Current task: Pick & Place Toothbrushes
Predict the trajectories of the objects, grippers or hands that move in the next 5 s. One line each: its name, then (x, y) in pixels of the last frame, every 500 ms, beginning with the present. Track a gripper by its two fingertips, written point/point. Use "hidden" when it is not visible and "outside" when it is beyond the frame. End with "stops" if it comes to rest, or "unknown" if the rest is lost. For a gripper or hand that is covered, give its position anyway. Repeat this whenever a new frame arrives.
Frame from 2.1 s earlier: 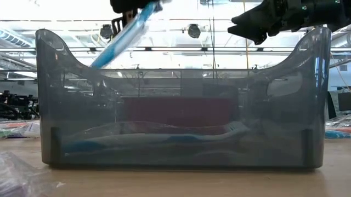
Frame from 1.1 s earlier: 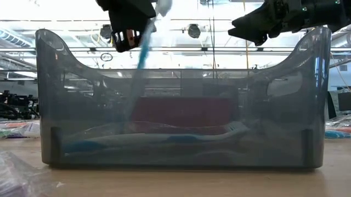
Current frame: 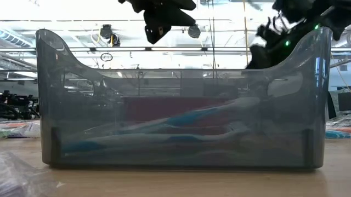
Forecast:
pale gray wrapped toothbrush: hidden hidden hidden hidden hidden hidden hidden hidden (235, 33) (231, 20) (224, 19)
robot's left gripper: (194, 23)/(194, 9) (197, 33)/(199, 22) (198, 40)/(200, 31) (198, 41)/(200, 32) (198, 41)/(200, 32) (198, 41)/(200, 32) (198, 41)/(200, 32) (205, 31)/(208, 22) (215, 9)/outside outside (212, 5)/outside
robot's right gripper: (243, 74)/(250, 75) (267, 101)/(276, 100) (279, 118)/(289, 116) (283, 123)/(292, 120) (298, 128)/(307, 124) (302, 128)/(303, 128) (270, 116)/(270, 116) (241, 74)/(241, 75) (234, 27)/(234, 27) (226, 14)/(226, 15) (221, 10)/(221, 11)

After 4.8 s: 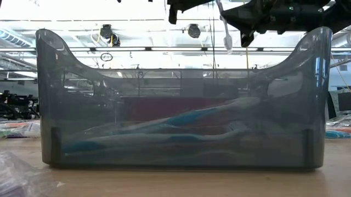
pale gray wrapped toothbrush: (224, 20) (224, 17) (220, 22) (214, 34) (200, 47) (184, 61) (172, 73) (170, 77) hidden hidden hidden
robot's left gripper: outside (213, 1)/outside (213, 0)/outside (214, 4)/(215, 4) (197, 25)/(197, 25) (183, 53)/(183, 53) (179, 65)/(179, 65) (176, 72)/(176, 72) (177, 77)/(182, 73) (184, 70)/(189, 66) (186, 68)/(190, 63)
robot's right gripper: (221, 14)/(221, 15) (221, 10)/(221, 11) (216, 20)/(216, 20) (217, 21)/(215, 26) (218, 28)/(215, 36) (218, 30)/(215, 37) (218, 31)/(215, 38) (218, 31)/(215, 38) (218, 32)/(215, 40) (230, 66)/(228, 73) (254, 92)/(254, 99)

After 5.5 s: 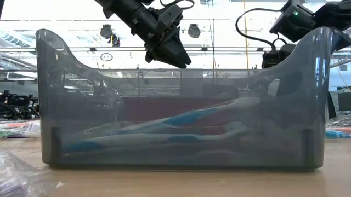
red and white wrapped toothbrush: hidden hidden hidden hidden hidden hidden hidden (239, 45) (226, 35) (215, 24) (214, 23)
robot's left gripper: (186, 67)/(190, 63) (186, 67)/(190, 63) (186, 67)/(190, 63) (186, 67)/(190, 63) (186, 67)/(190, 63) (187, 66)/(191, 62) (198, 53)/(202, 47) (208, 35)/(212, 27) (212, 24)/(216, 14) (213, 21)/(218, 7) (214, 17)/(217, 9)
robot's right gripper: (275, 108)/(277, 114) (276, 118)/(279, 125) (272, 117)/(275, 125) (265, 120)/(268, 128) (260, 124)/(260, 124) (251, 104)/(251, 104) (246, 62)/(246, 62) (242, 26)/(242, 26) (227, 9)/(227, 9) outside outside

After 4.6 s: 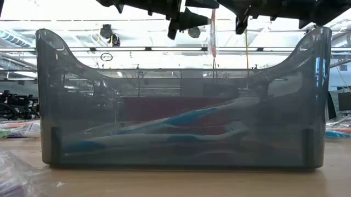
red and white wrapped toothbrush: (213, 22) (214, 23) (214, 28) (195, 40) (181, 48) (184, 67) hidden hidden hidden hidden hidden
robot's left gripper: (213, 20)/(219, 5) (215, 14)/(216, 11) (215, 17)/(215, 17) (196, 27)/(196, 27) (183, 40)/(183, 40) (184, 64)/(184, 64) (180, 74)/(180, 74) (178, 77)/(178, 75) (179, 78)/(181, 72) (184, 74)/(187, 68) (185, 74)/(187, 68)
robot's right gripper: outside outside (216, 1)/(216, 1) (226, 11)/(223, 18) (229, 24)/(227, 31) (231, 30)/(228, 36) (235, 40)/(233, 46) (241, 56)/(239, 62) (260, 82)/(259, 87) (290, 109)/(291, 112) (310, 122)/(312, 124)

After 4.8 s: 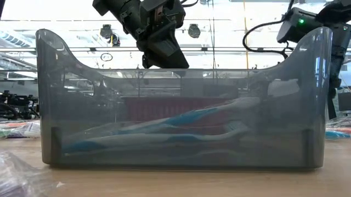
pale green wrapped toothbrush: hidden hidden hidden hidden hidden hidden (248, 71) (226, 41) (221, 30) (220, 28) (219, 25)
robot's left gripper: (184, 74)/(187, 68) (185, 74)/(187, 68) (186, 73)/(189, 67) (186, 72)/(189, 67) (190, 69)/(193, 63) (197, 63)/(200, 56) (215, 36)/(218, 28) (214, 33)/(218, 26) (218, 20)/(222, 12) (216, 26)/(223, 16) (220, 23)/(227, 11)
robot's right gripper: (306, 117)/(308, 119) (311, 131)/(314, 134) (309, 123)/(310, 127) (310, 124)/(311, 128) (312, 133)/(313, 133) (284, 107)/(284, 107) (240, 56)/(240, 56) (228, 18)/(228, 18) (227, 8)/(227, 8) (227, 4)/(227, 4) (227, 2)/(227, 2)

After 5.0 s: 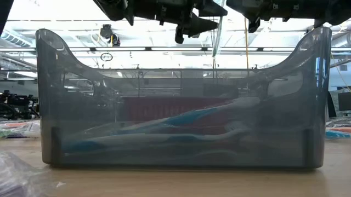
pale green wrapped toothbrush: (219, 25) (219, 30) (213, 39) (198, 54) (184, 70) (175, 79) hidden hidden hidden hidden hidden
robot's left gripper: (220, 23)/(227, 11) (224, 20)/(225, 19) (221, 25)/(221, 25) (196, 55)/(196, 55) (183, 73)/(183, 73) (182, 84)/(182, 84) (179, 87)/(183, 86) (178, 87)/(184, 86) (186, 80)/(191, 78) (190, 77)/(195, 74) (190, 77)/(195, 74)
robot's right gripper: (227, 2)/(227, 2) (224, 6)/(224, 6) (226, 12)/(226, 14) (226, 22)/(226, 28) (223, 31)/(223, 37) (223, 31)/(223, 37) (223, 31)/(223, 36) (234, 46)/(231, 52) (293, 88)/(291, 96) (338, 105)/(337, 113) (345, 120)/(344, 130)

